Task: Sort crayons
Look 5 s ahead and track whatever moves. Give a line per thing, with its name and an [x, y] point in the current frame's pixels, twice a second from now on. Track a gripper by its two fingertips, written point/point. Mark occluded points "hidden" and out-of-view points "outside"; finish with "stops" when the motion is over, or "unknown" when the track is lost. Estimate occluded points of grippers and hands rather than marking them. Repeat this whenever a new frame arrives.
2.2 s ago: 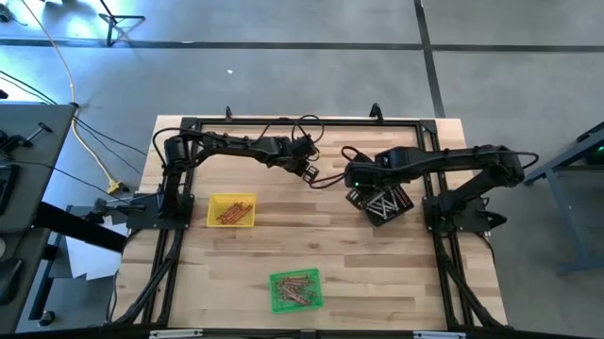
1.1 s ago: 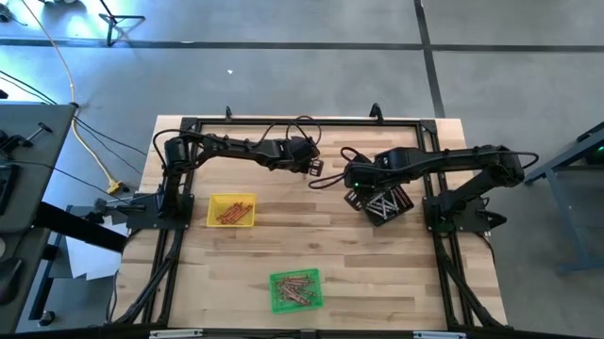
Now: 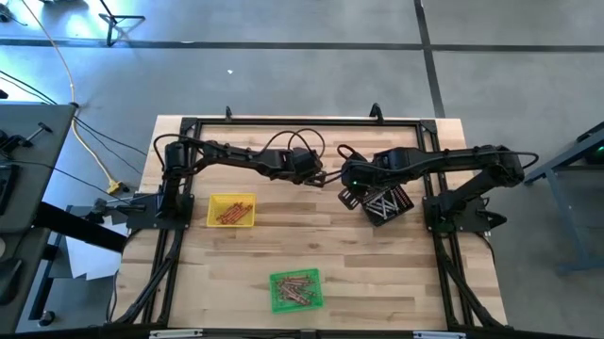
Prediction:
robot's left gripper: [306, 176]/[311, 177] [302, 167]/[308, 169] [304, 170]/[309, 172] [296, 172]/[298, 173] [304, 168]/[304, 168] [279, 187]/[279, 187] [238, 204]/[238, 204] [224, 210]/[224, 210] [220, 204]/[226, 209] [228, 202]/[232, 209] [236, 191]/[239, 199]

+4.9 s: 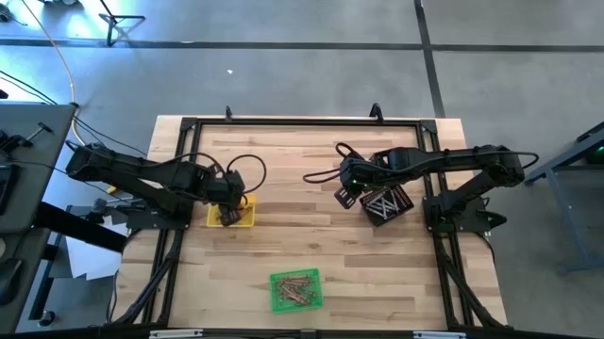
robot's left gripper: [234, 192]/[237, 200] [233, 203]/[234, 211] [225, 199]/[225, 206] [230, 191]/[231, 197] [234, 182]/[235, 188] stops
robot's right gripper: [345, 186]/[350, 181] [345, 186]/[350, 181] [345, 186]/[350, 181] [345, 186]/[350, 181] [344, 186]/[350, 181] [344, 186]/[349, 181] [344, 186]/[349, 181] [344, 186]/[349, 181] [348, 178]/[353, 173] [356, 167]/[360, 161] [359, 159]/[361, 151]

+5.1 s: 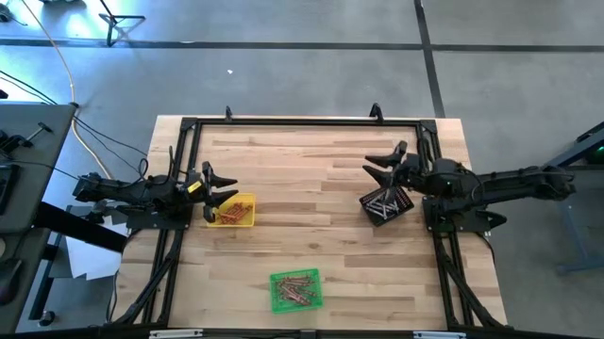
robot's right gripper: [362, 164]/[364, 156] [379, 168]/[381, 161] [384, 169]/[386, 162] [388, 169]/[390, 163] [387, 170]/[390, 163] [385, 173]/[387, 166] stops

